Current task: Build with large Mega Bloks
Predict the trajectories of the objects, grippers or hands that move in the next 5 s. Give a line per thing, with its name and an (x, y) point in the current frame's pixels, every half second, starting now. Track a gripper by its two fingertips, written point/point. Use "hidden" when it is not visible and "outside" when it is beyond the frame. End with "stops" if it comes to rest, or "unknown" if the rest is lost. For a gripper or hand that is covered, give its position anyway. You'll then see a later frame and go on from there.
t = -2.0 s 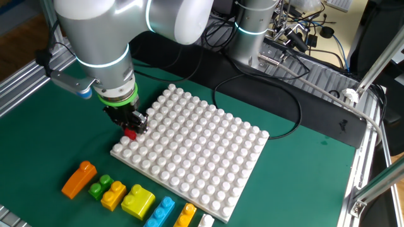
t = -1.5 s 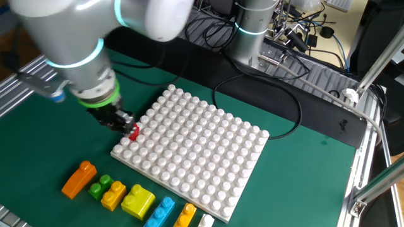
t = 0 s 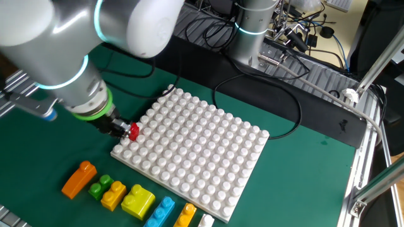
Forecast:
gripper: (125, 138)/(116, 134) (131, 130)/(131, 130) (129, 129)/(129, 129) (126, 129)/(126, 129) (126, 133)/(126, 133) (127, 133)/(127, 133) (130, 131)/(130, 131) (133, 126)/(132, 125) (140, 124)/(129, 120) (143, 130)/(120, 120) (141, 134)/(118, 125)

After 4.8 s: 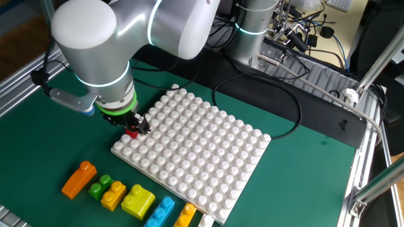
gripper: (142, 133)/(118, 124) (139, 133)/(120, 126) (134, 132)/(126, 129) (134, 132)/(125, 130) (134, 133)/(125, 130) (133, 133)/(125, 130) (133, 134)/(125, 130) (136, 136)/(123, 130) (138, 137)/(114, 126) (133, 142)/(109, 131) (120, 151)/(96, 140)

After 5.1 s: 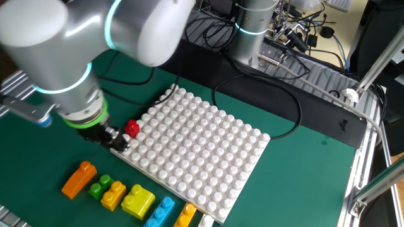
gripper: (118, 152)/(93, 142) (109, 158)/(85, 148) (110, 160)/(85, 150) (108, 161)/(84, 150) (108, 158)/(89, 149) (110, 158)/(86, 147) (109, 160)/(84, 149) (104, 165)/(79, 154) (98, 170)/(73, 160) (96, 176)/(72, 166) (94, 177)/(73, 169)

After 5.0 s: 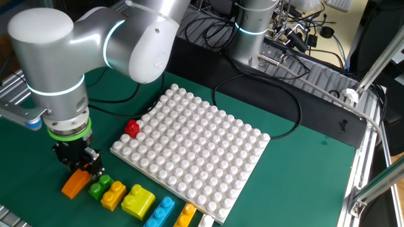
orange curved block: (79, 180) (77, 181) (78, 179) (84, 169) (89, 160) (92, 154) (98, 151) (108, 147) (117, 143) (123, 142) (127, 141)
gripper: (94, 177)/(74, 169) (90, 176)/(76, 172) (88, 173)/(79, 169) (85, 165)/(76, 162) (98, 152)/(90, 147) (99, 148)/(92, 143) (114, 139)/(106, 134) (124, 138)/(116, 133) (130, 138)/(122, 133) (134, 137)/(126, 132) (137, 137)/(129, 132)

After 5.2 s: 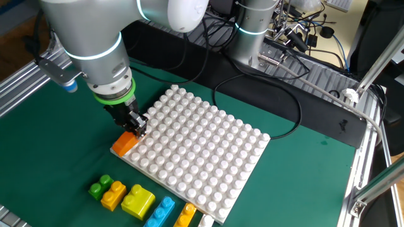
orange curved block: (128, 141) (134, 139) (136, 141) (138, 143) (140, 146) (141, 147) (141, 147) (140, 144) (140, 145) (141, 147) (142, 148)
gripper: (140, 137)/(132, 132) (145, 136)/(137, 131) (147, 139)/(139, 134) (149, 142)/(142, 136) (150, 144)/(142, 139) (151, 144)/(143, 140) (151, 144)/(142, 139) (149, 141)/(140, 137) (151, 141)/(143, 136) (152, 143)/(144, 139) (151, 146)/(144, 141)

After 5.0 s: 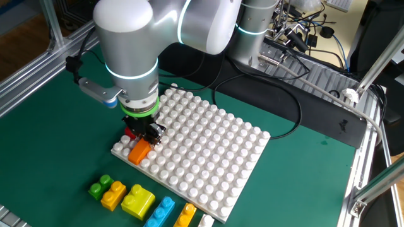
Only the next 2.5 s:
gripper: (151, 146)/(144, 141) (151, 146)/(144, 141) (152, 146)/(143, 141) (158, 147)/(137, 133) (162, 143)/(137, 127) (154, 137)/(139, 126)

